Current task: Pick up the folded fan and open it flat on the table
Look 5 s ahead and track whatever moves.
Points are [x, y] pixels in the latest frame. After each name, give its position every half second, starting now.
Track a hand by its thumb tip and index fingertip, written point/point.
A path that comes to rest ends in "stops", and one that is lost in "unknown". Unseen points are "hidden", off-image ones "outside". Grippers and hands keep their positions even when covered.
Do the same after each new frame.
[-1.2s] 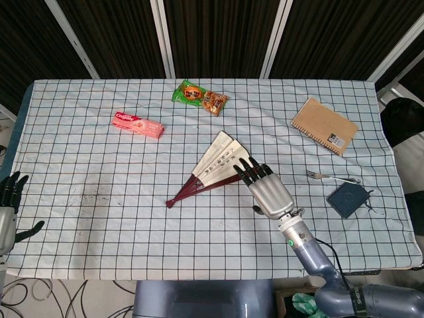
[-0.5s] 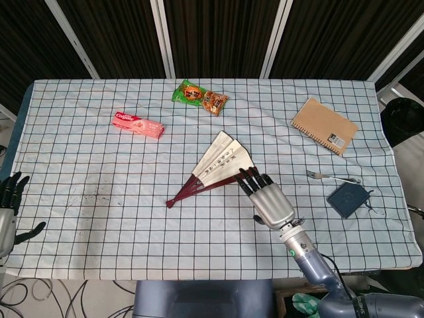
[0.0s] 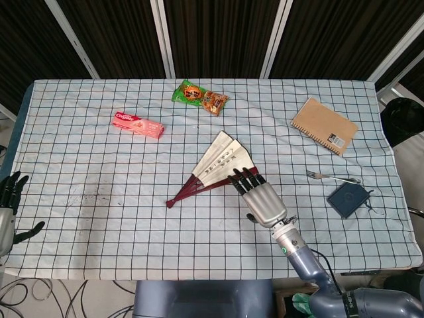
folding paper fan: [218, 166] [218, 166] [218, 166] [218, 166] [219, 166] [215, 167] [203, 166] [188, 158] [178, 152] [167, 156] [168, 156]
left robot hand: [44, 223]/[28, 176] [42, 222]/[25, 175] [41, 219]/[23, 173] [41, 219]/[23, 172] [41, 219]/[22, 172] [42, 219]/[23, 172] [45, 218]/[27, 171] [59, 204]/[45, 157] [99, 180]/[92, 143] [142, 169]/[132, 139] [154, 172]/[145, 152]
right robot hand: [248, 215]/[229, 176] [222, 198]/[209, 174] [206, 194]/[197, 179] [205, 195]/[197, 181] [205, 194]/[199, 184] [200, 189]/[196, 182] [192, 179]/[190, 172] [192, 155]/[190, 150] [186, 150]/[185, 145] [175, 154]/[174, 149] [176, 154]/[175, 149]

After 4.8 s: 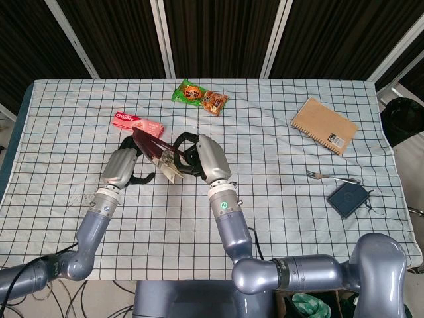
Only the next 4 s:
folding paper fan: [168, 156] [168, 158] [172, 154] [189, 144] [208, 141] [218, 148] [211, 163] [200, 174] [196, 180]
left robot hand: [154, 174]/[143, 151] [156, 168]/[147, 153] [144, 160]/[144, 152] [127, 150]/[128, 144] [128, 151]/[129, 146] [136, 159]/[136, 153] [133, 172]/[135, 166] [122, 192]/[125, 185] [109, 213]/[110, 178]
right robot hand: [176, 153]/[175, 148] [176, 156]/[174, 150] [191, 149]/[189, 144] [221, 140]/[220, 135] [255, 137]/[253, 132] [272, 149]/[270, 144] [285, 188]/[277, 151] [297, 207]/[290, 161] [307, 214]/[302, 167]

